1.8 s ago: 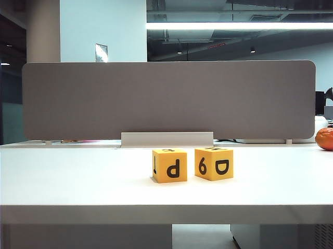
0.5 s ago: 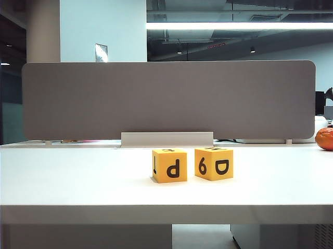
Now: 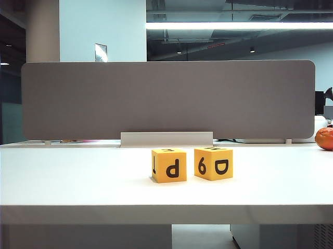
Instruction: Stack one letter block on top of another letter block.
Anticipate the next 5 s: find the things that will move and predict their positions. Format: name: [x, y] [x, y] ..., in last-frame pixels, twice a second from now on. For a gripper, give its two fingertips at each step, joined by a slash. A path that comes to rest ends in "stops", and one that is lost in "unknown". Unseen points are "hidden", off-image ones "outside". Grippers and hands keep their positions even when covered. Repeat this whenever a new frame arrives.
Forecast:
yellow letter block with T and P: [170, 165] [170, 165] [170, 165] [170, 165] [170, 165] [170, 165] [170, 165] [170, 165] [171, 165] [174, 142] [201, 119]
robot's left gripper: outside outside [34, 26]/[34, 25] [118, 72]/[119, 72] [152, 98]/[153, 97] [170, 117]/[171, 117] [159, 135]/[175, 133] [168, 157]/[188, 162] [169, 165]/[181, 170] [170, 146]/[182, 148] [194, 110]/[210, 108]

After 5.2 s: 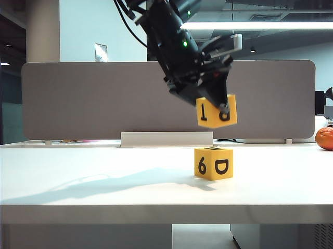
yellow letter block with T and P: [216, 112] [214, 127] [214, 133] [212, 136] stops
robot's left gripper: [210, 111]/[228, 112] [208, 127]/[226, 128] [207, 133]/[226, 134] [206, 135]/[225, 137] [201, 133]/[231, 136] [192, 93]/[222, 90] [156, 18]/[165, 16] [105, 18]/[106, 18] [67, 5]/[67, 5] [30, 7]/[31, 7] outside

